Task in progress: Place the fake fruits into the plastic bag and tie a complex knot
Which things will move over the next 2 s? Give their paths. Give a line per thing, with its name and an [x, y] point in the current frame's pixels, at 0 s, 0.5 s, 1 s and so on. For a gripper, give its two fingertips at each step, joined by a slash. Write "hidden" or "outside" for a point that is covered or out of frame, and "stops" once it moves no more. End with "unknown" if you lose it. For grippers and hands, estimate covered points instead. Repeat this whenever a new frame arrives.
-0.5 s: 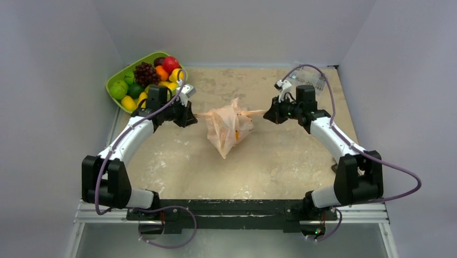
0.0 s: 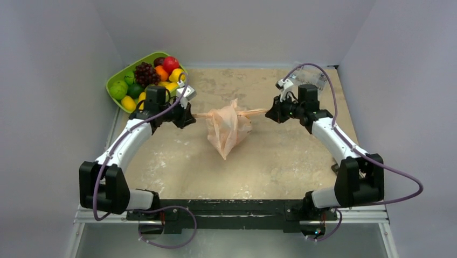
peach plastic bag: [228, 128] [230, 135] [230, 136] stops
robot's left gripper: [195, 120]/[195, 120] [198, 129]/[198, 129] [189, 135]/[197, 150] [183, 110]/[194, 123] [149, 108]/[166, 107]
robot's right gripper: [268, 114]/[268, 114] [267, 124]/[267, 124] [266, 138]/[275, 130] [265, 117]/[274, 104] [288, 95]/[302, 92]

